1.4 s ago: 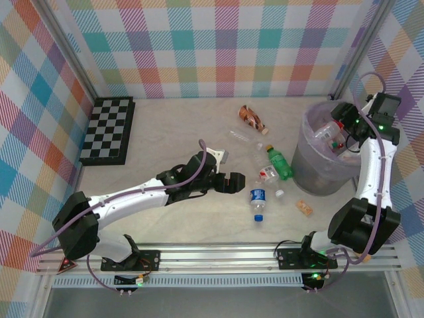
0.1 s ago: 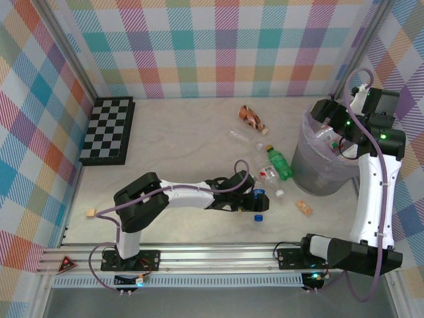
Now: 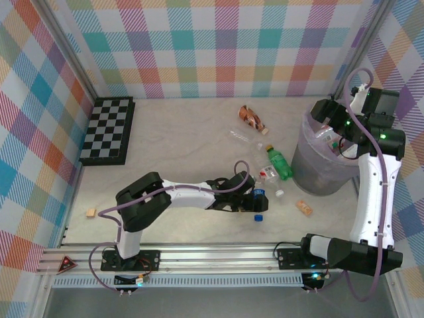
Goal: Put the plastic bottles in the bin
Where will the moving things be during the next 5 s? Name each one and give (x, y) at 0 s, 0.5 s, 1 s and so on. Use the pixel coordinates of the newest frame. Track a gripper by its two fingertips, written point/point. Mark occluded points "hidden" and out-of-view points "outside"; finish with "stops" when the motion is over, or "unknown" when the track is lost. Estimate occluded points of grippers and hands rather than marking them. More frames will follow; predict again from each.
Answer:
blue-label water bottle: (258, 199) (247, 184) (235, 170) (224, 160) (218, 155) (220, 153) (236, 135) (303, 103) (337, 105) (332, 118) (324, 124)
clear bottle with red cap: (333, 131) hidden hidden hidden (333, 131) (333, 131) (333, 131) (333, 131) (333, 132) (334, 138) (337, 142)
robot's left gripper: (249, 207)/(265, 207) (252, 207)/(263, 206) (242, 191)/(253, 191) (215, 166)/(225, 166) (218, 166)/(225, 167) (220, 165)/(227, 165) (216, 164)/(230, 164) (216, 164)/(230, 164) (212, 167)/(227, 165) (210, 168)/(225, 165) (209, 169)/(225, 166)
robot's right gripper: (316, 109)/(337, 121) (312, 110)/(332, 120) (286, 114)/(302, 121) (240, 129)/(253, 133) (214, 140)/(226, 143) (215, 142)/(223, 144) (223, 128)/(230, 130) (313, 80)/(323, 85) (349, 89)/(361, 96) (335, 102)/(344, 110) (328, 112)/(339, 123)

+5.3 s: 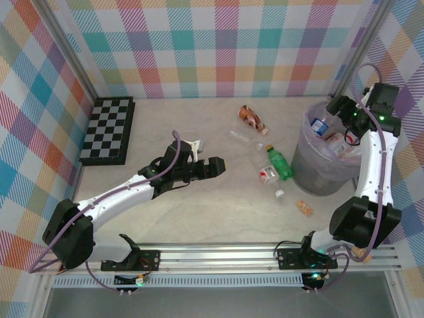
clear bottle with red-white label and white cap: (266, 171) (266, 171) (266, 171) (266, 171) (267, 171) (266, 170) (258, 167) (246, 163) (235, 158) (239, 154) (255, 134)
robot's left gripper: (209, 170)/(225, 166) (210, 172)/(226, 167) (237, 179)/(254, 170) (257, 185)/(271, 173) (264, 185)/(276, 173) (265, 183)/(273, 175) (255, 178)/(264, 173) (233, 173)/(245, 173) (225, 171)/(236, 173) (225, 170)/(235, 172) (215, 169)/(236, 173)
robot's right gripper: (333, 107)/(349, 121) (333, 103)/(352, 116) (325, 107)/(344, 119) (324, 109)/(343, 121) (324, 109)/(343, 121) (323, 110)/(342, 121) (306, 113)/(323, 121) (261, 129)/(276, 133) (234, 133)/(246, 138) (232, 133)/(240, 137) (235, 127)/(243, 130)

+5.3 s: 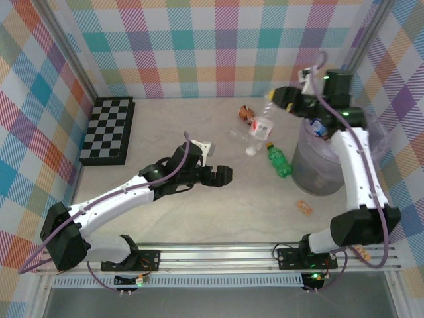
clear bottle with red-white label and white cap: (264, 121) (346, 83) (338, 108) (333, 125) stops
robot's left gripper: (209, 170)/(230, 173) (207, 171)/(227, 171) (209, 174)/(230, 173) (210, 174)/(230, 174) (209, 175)/(229, 175) (211, 175)/(230, 174) (211, 176)/(231, 175) (211, 177)/(231, 175) (220, 168)/(239, 160) (228, 147)/(242, 134) (231, 145)/(243, 130)
robot's right gripper: (270, 97)/(279, 101) (359, 64)/(371, 71) (356, 82)/(368, 88) (340, 108)/(349, 115) (342, 111)/(354, 120) (352, 99)/(370, 111) (344, 96)/(358, 105) (346, 99)/(360, 108) (344, 94)/(362, 104) (321, 107)/(339, 116) (318, 112)/(336, 120)

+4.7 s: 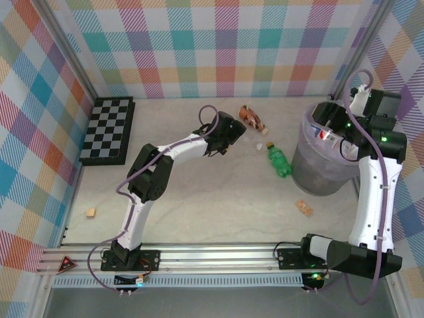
small clear unlabelled bottle: (245, 138) (245, 138) (246, 138) (244, 138) (237, 141) (219, 151) (212, 155) (214, 154) (215, 149) (230, 132) (292, 103)
robot's left gripper: (229, 145)/(242, 130) (232, 145)/(242, 131) (234, 142)/(240, 131) (234, 139)/(238, 131) (229, 134)/(235, 127) (210, 138)/(216, 133) (203, 146)/(208, 142) (208, 144)/(212, 139) (208, 144)/(215, 136) (186, 144)/(199, 134) (181, 150)/(196, 140)
robot's right gripper: (318, 111)/(335, 120) (317, 113)/(335, 122) (315, 120)/(332, 128) (309, 123)/(325, 131) (284, 129)/(298, 132) (242, 146)/(255, 144) (215, 158)/(224, 157) (213, 158)/(220, 158) (214, 157)/(218, 157) (225, 141)/(230, 141) (299, 107)/(308, 109)

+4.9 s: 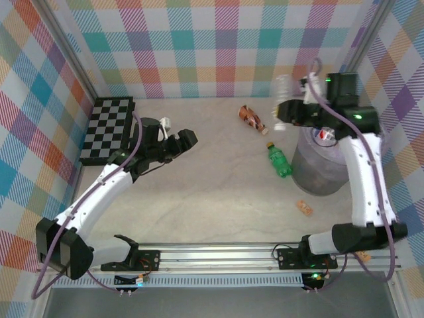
small clear unlabelled bottle: (282, 101) (332, 112) (371, 122) (364, 130) (358, 136) stops
brown coffee bottle: (252, 119) (252, 119) (252, 119) (252, 119) (252, 119) (252, 119) (252, 119) (252, 119) (250, 120) (246, 118) (252, 105)
robot's left gripper: (181, 149)/(196, 139) (182, 152)/(197, 142) (185, 154)/(199, 143) (186, 154)/(200, 144) (186, 154)/(200, 144) (178, 156)/(195, 147) (176, 157)/(193, 149) stops
robot's right gripper: (277, 112)/(286, 113) (358, 110)/(367, 116) (359, 127)/(366, 135) (353, 126)/(367, 141) (349, 108)/(369, 121) (242, 115)/(265, 108) (241, 117)/(261, 106) (242, 125)/(260, 116) (241, 126)/(257, 119) (242, 126)/(251, 124) (245, 111)/(254, 110)

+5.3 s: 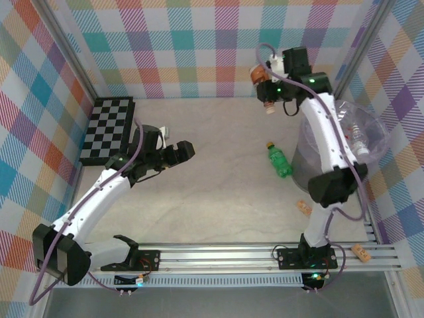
clear bottle with red-white label and white cap: (335, 126) (335, 126) (335, 126) (333, 125) (331, 125) (325, 125) (320, 126) (319, 126) (318, 127) stops
brown coffee bottle: (263, 88) (303, 104) (343, 120) (355, 129) (347, 135) (342, 136) (338, 134) (337, 130) (335, 130) stops
robot's left gripper: (175, 159)/(192, 151) (180, 157)/(197, 149) (182, 154)/(199, 147) (184, 152)/(200, 145) (185, 152)/(202, 145) (185, 153)/(202, 145) (185, 153)/(202, 145) (184, 152)/(201, 145) (184, 153)/(200, 145) (184, 154)/(200, 146) (179, 154)/(196, 146)
robot's right gripper: (261, 93)/(270, 92) (330, 97)/(342, 99) (363, 128)/(373, 134) (346, 129)/(360, 139) (350, 123)/(366, 133) (338, 129)/(349, 136) (345, 106)/(359, 112) (313, 89)/(325, 92) (311, 112)/(324, 114) (311, 99)/(331, 102) (257, 120)/(277, 113)

